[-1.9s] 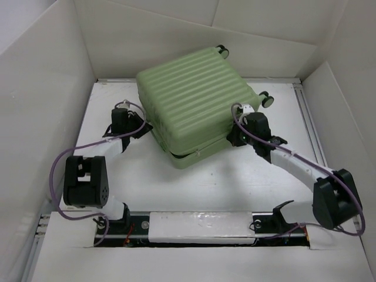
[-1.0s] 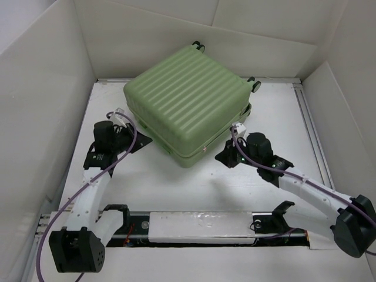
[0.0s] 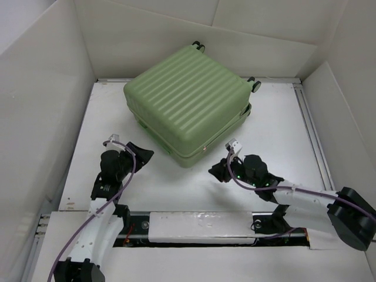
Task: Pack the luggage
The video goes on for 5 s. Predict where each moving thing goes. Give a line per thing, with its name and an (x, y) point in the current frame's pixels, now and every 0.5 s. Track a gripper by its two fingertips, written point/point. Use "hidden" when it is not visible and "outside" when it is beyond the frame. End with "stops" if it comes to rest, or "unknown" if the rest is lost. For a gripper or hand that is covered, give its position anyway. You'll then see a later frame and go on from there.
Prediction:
green hard-shell suitcase: (188, 105) (188, 105) (188, 105) (188, 105) (190, 105) (196, 108) (202, 110) (205, 114) stops
robot's left gripper: (144, 158)/(152, 152) (150, 151)/(155, 147) (151, 150)/(156, 145) (152, 144)/(159, 140) (156, 141)/(159, 138) (165, 144)/(168, 142) (175, 149)/(178, 147) (176, 156)/(179, 155) (173, 155)/(182, 155) (154, 108)/(166, 99) (137, 94)/(144, 83)
robot's right gripper: (208, 170)/(211, 167) (200, 156)/(207, 149) (199, 155)/(205, 148) (202, 150)/(203, 149) (201, 149)/(201, 149) (198, 163)/(198, 163) (194, 170)/(194, 170) (187, 171)/(187, 171) (175, 176)/(189, 167) (237, 141)/(237, 141) (265, 137)/(265, 137)

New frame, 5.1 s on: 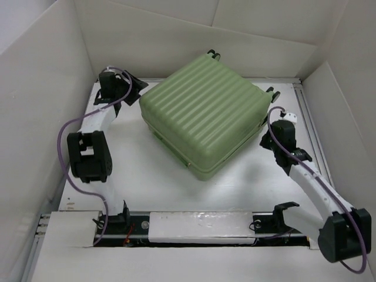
green hard-shell suitcase: (205, 115) (197, 114) (191, 114) (189, 113) (189, 113) (189, 113) (189, 112) stops
robot's left gripper: (140, 95)/(147, 85) (138, 115)/(141, 107) (132, 130)/(138, 121) (130, 133)/(136, 127) (136, 148)/(141, 143) (133, 150)/(137, 145) (139, 149)/(141, 147) (142, 146)/(143, 145) (145, 147)/(146, 146) stops
robot's right gripper: (263, 137)/(263, 137) (238, 122)/(238, 122) (233, 98)/(242, 97) (229, 159)/(230, 158) (224, 160)/(230, 157) (221, 155)/(226, 152) (224, 151)/(224, 151) (224, 154)/(224, 154) (215, 160)/(215, 160) (230, 157)/(238, 155) (225, 152)/(231, 148)

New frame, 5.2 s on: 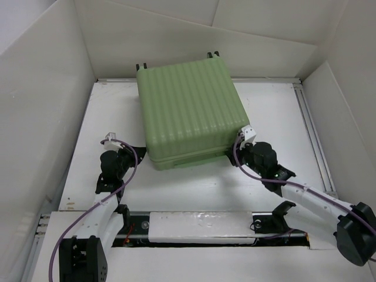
green hard-shell suitcase: (191, 111) (191, 111) (192, 110) (192, 111) (192, 113) (193, 115) (199, 116) (211, 114) stops
robot's left gripper: (145, 148)/(146, 148) (146, 148)/(147, 148) (148, 149)/(149, 149) (149, 149)/(150, 149) (150, 151)/(151, 150) (150, 153)/(151, 152) (161, 156)/(162, 156) (199, 166)/(200, 166) (158, 141)/(173, 134) (127, 99)/(138, 84) (140, 99)/(145, 85)
robot's right gripper: (225, 151)/(228, 149) (226, 148)/(229, 147) (231, 146)/(231, 146) (225, 154)/(225, 154) (174, 169)/(174, 169) (158, 174)/(158, 174) (179, 190)/(190, 179) (244, 159)/(248, 160) (245, 160)/(245, 160) (242, 163)/(246, 163) (238, 163)/(247, 164)

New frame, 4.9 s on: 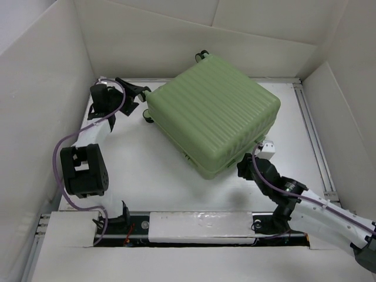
green hard-shell suitcase: (211, 114) (213, 114) (213, 113) (213, 114) (213, 113) (211, 113) (201, 109) (194, 107) stops
robot's left gripper: (137, 102)/(144, 88) (143, 87)/(144, 85) (145, 98)/(148, 86) (144, 102)/(146, 90) (149, 99)/(152, 85) (152, 91)/(152, 82) (137, 100)/(138, 90) (127, 111)/(131, 100) (127, 108)/(131, 97) stops
robot's right gripper: (238, 163)/(248, 164) (240, 161)/(243, 161) (245, 155)/(246, 155) (247, 152)/(248, 152) (246, 153)/(247, 153) (244, 156)/(244, 156) (238, 145)/(238, 145) (237, 144)/(238, 143) (227, 158)/(233, 155) (223, 157)/(227, 154) (223, 156)/(223, 156)

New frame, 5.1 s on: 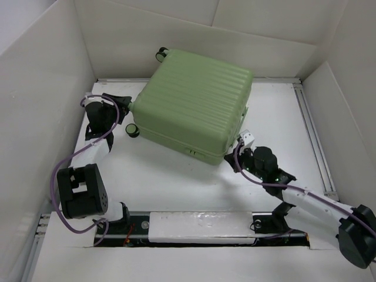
green hard-shell suitcase: (192, 106) (194, 111) (194, 109) (196, 107) (200, 105) (200, 103) (200, 103) (200, 103) (200, 103) (198, 104) (193, 105)
robot's left gripper: (127, 108)/(131, 98) (123, 115)/(132, 99) (178, 158)/(179, 158) (198, 160)/(199, 160) (210, 156)/(211, 156) (203, 156)/(210, 155) (150, 134)/(161, 125) (136, 116)/(138, 101) (135, 99)/(136, 84) (137, 97)/(137, 90) (138, 130)/(139, 125)
robot's right gripper: (223, 157)/(223, 157) (219, 166)/(219, 166) (221, 160)/(221, 160) (231, 155)/(231, 155) (224, 163)/(224, 163) (211, 159)/(211, 159) (200, 161)/(214, 156) (206, 172)/(219, 166) (210, 174)/(224, 168) (222, 156)/(223, 156) (231, 133)/(236, 132)

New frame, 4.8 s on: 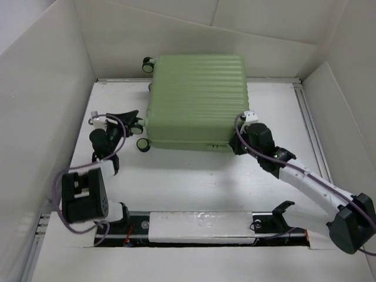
green hard-shell suitcase: (196, 104) (189, 107) (189, 107) (189, 107) (189, 107) (191, 108) (195, 109) (203, 110) stops
robot's left gripper: (137, 118)/(137, 112) (135, 133)/(138, 129) (134, 127)/(134, 126) (130, 139)/(140, 128) (140, 135)/(146, 129) (145, 131)/(145, 131) (162, 133)/(162, 132) (172, 138)/(173, 137) (182, 129)/(183, 128) (138, 99)/(149, 87) (139, 107)/(141, 90)
robot's right gripper: (231, 142)/(231, 141) (243, 140)/(248, 138) (236, 142)/(242, 140) (235, 136)/(241, 134) (237, 134)/(237, 134) (239, 137)/(239, 137) (190, 160)/(190, 160) (149, 189)/(149, 189) (183, 182)/(189, 179) (213, 178)/(222, 175) (212, 187)/(221, 183)

